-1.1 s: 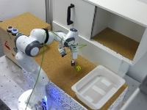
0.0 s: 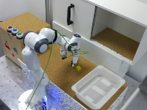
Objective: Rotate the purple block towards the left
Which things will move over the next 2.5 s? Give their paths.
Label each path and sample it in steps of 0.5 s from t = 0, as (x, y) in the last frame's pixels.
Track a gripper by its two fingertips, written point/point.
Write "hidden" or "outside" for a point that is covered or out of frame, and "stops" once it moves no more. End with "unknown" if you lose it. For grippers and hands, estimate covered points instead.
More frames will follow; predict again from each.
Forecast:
purple block: (73, 65) (73, 63) (74, 61) (73, 55) stops
gripper: (74, 63)/(74, 58) (74, 61)/(74, 58) (75, 59)/(75, 57) (74, 53)/(73, 51) (74, 52)/(71, 50) (75, 52)/(72, 52)

